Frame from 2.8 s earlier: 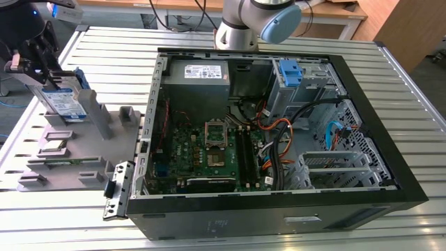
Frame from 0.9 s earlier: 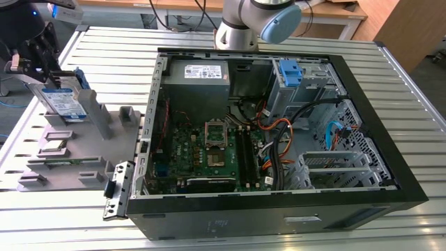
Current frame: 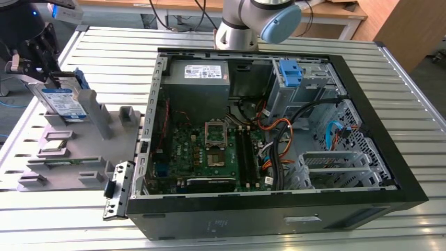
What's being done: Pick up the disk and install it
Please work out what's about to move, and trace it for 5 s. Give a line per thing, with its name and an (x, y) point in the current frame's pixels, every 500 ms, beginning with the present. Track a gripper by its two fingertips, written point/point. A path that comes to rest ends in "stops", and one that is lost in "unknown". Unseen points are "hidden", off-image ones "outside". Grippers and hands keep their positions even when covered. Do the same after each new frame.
hard disk in blue caddy: (66, 98) (66, 98) (65, 97) (64, 96) (64, 96) (64, 96) (63, 95) (62, 93) (60, 91) (58, 87) (56, 83)
gripper: (59, 82)/(55, 91) (59, 82)/(55, 91) (58, 81)/(54, 90) (57, 79)/(53, 89) (57, 79)/(53, 89) (57, 79)/(53, 89) (57, 78)/(52, 87) (55, 76)/(51, 85) (53, 73)/(49, 82) (51, 69)/(46, 78) (47, 64)/(43, 73)

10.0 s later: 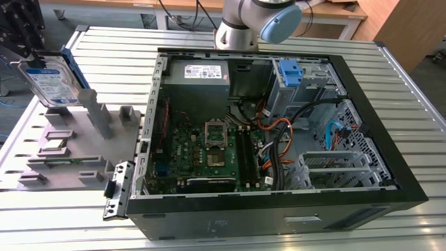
hard disk in blue caddy: (53, 81) (53, 80) (52, 79) (50, 76) (48, 73) (46, 70) (44, 66) (42, 64) (40, 61) (39, 59) (38, 58)
gripper: (44, 62)/(39, 71) (44, 62)/(39, 71) (43, 59)/(38, 69) (40, 56)/(35, 65) (38, 53)/(33, 62) (35, 49)/(30, 58) (32, 44)/(26, 53) (28, 37)/(22, 47) stops

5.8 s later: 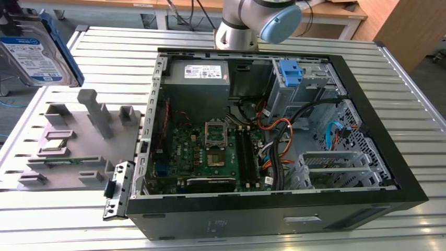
hard disk in blue caddy: (36, 55) (34, 52) (33, 48) (33, 48) (32, 47) (30, 44) (27, 39) (24, 33) (20, 26) (17, 20) (15, 16)
gripper: (22, 30)/(16, 39) (18, 24)/(11, 33) (17, 22)/(10, 32) (17, 22)/(10, 32) (17, 22)/(10, 31) (14, 18)/(7, 27) (10, 11)/(2, 21) (5, 4)/outside outside outside outside

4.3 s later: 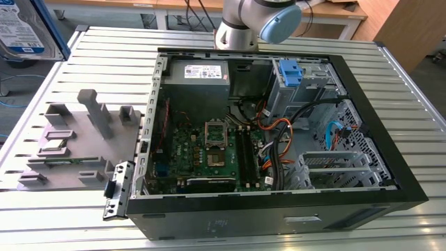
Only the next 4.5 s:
hard disk in blue caddy: (18, 22) (16, 18) (18, 15) (25, 16) (32, 16) (39, 16) (47, 16) (58, 17) (68, 17) (75, 17)

